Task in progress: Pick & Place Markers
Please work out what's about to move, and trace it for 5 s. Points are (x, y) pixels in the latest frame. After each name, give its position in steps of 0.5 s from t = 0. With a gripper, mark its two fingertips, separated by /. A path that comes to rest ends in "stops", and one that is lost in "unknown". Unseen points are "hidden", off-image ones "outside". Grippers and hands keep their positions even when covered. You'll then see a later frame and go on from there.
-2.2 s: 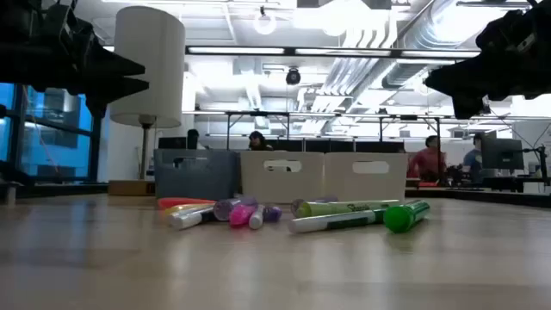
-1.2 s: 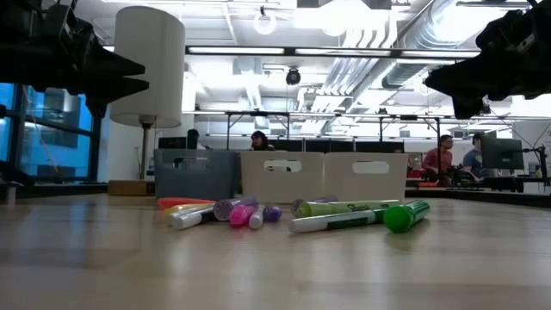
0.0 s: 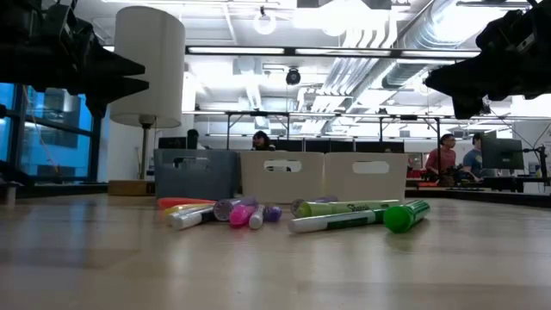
green marker: (407, 215) (407, 215) (407, 215) (407, 215) (407, 215) (407, 215) (407, 215) (407, 215) (409, 215) (418, 216) (428, 216)
robot's right gripper: (433, 76)/(429, 81) (433, 76)/(429, 81) (433, 73)/(429, 80) (428, 102)/(427, 108) (429, 123)/(439, 134) (424, 110)/(423, 128) (461, 112)/(414, 119) (451, 180)/(400, 172) (456, 213)/(406, 203) (454, 227)/(405, 216) (463, 225)/(419, 221)

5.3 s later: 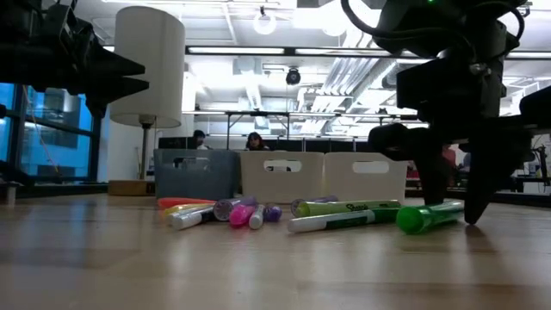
green marker: (433, 216) (439, 198) (446, 181) (452, 163) (413, 142) (375, 120) (347, 105) (358, 104) (364, 131) hidden hidden
robot's right gripper: (469, 228)/(436, 225) (465, 228)/(447, 226) (468, 227)/(454, 226) (493, 170)/(480, 173) (460, 126)/(457, 134) (377, 112)/(381, 119) (348, 109)/(354, 115) (364, 98)/(370, 103) (364, 137)/(370, 140) (363, 162)/(370, 165) (364, 163)/(379, 169)

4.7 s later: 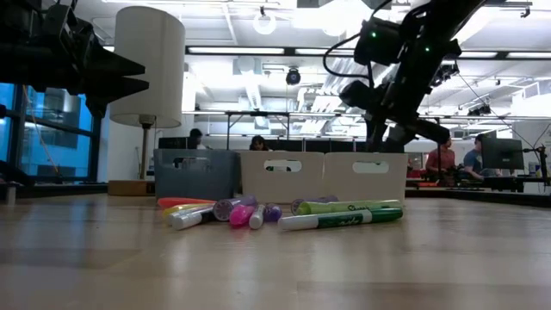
robot's right gripper: (363, 162)/(372, 166) (363, 161)/(378, 167) (363, 133)/(373, 140) (381, 117)/(381, 127) (413, 89)/(399, 105) (376, 91)/(355, 108) (348, 173)/(317, 174) (375, 194)/(331, 192) (392, 202)/(348, 202) (393, 229)/(354, 224) (388, 234)/(364, 229)

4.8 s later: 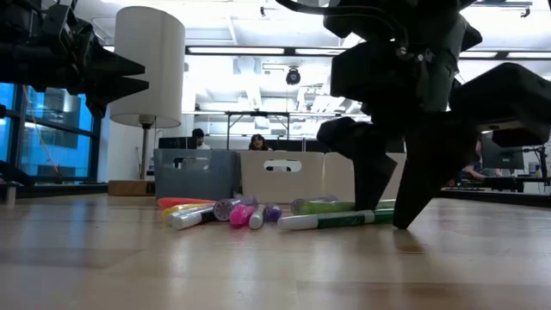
green and white Expo marker: (341, 220) (359, 222) (359, 220) (363, 140) (343, 60) (300, 58) (294, 116) (294, 143) hidden hidden hidden
robot's right gripper: (389, 234)/(357, 227) (387, 234)/(373, 231) (388, 235)/(381, 234) (392, 135)/(388, 137) (354, 53)/(353, 57) (298, 58)/(299, 62) (291, 120)/(294, 123) (289, 142)/(294, 145) (286, 139)/(297, 148) (325, 97)/(331, 109) (403, 54)/(400, 68)

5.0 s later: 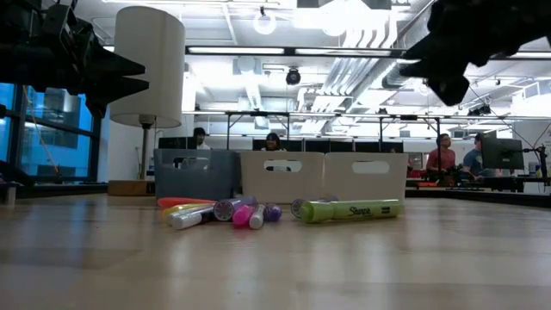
robot's left gripper: (148, 86)/(144, 73) (148, 86)/(144, 73) (148, 86)/(144, 73) (148, 86)/(144, 73) (148, 85)/(144, 72) (146, 79)/(140, 63) (134, 49)/(119, 31) (146, 71)/(131, 60) (161, 114)/(145, 109) (176, 155)/(147, 157) (202, 183)/(173, 187)
robot's right gripper: (403, 54)/(400, 68) (410, 38)/(405, 52) (402, 46)/(399, 56) stops

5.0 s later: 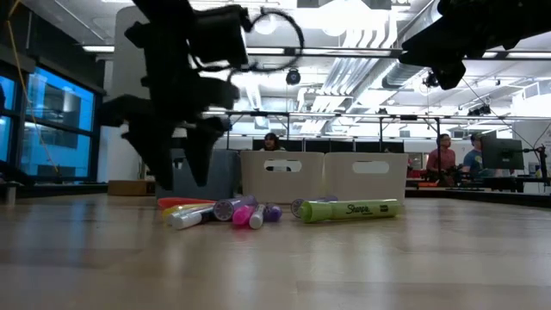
orange highlighter: (189, 203) (189, 203) (189, 204) (190, 204) (189, 204) (183, 204) (177, 205) (171, 205) (165, 196) (161, 150) (162, 105)
dark gray bin: (197, 176) (197, 176) (193, 175) (189, 175) stops
robot's left gripper: (202, 183)/(173, 187) (202, 199)/(177, 207) (192, 212)/(166, 216) (190, 211)/(168, 217) (195, 206)/(172, 214) (189, 209)/(157, 216) (185, 209)/(153, 217) (165, 214)/(156, 216) (151, 205)/(144, 206) (165, 150)/(160, 150) (174, 109)/(174, 107)

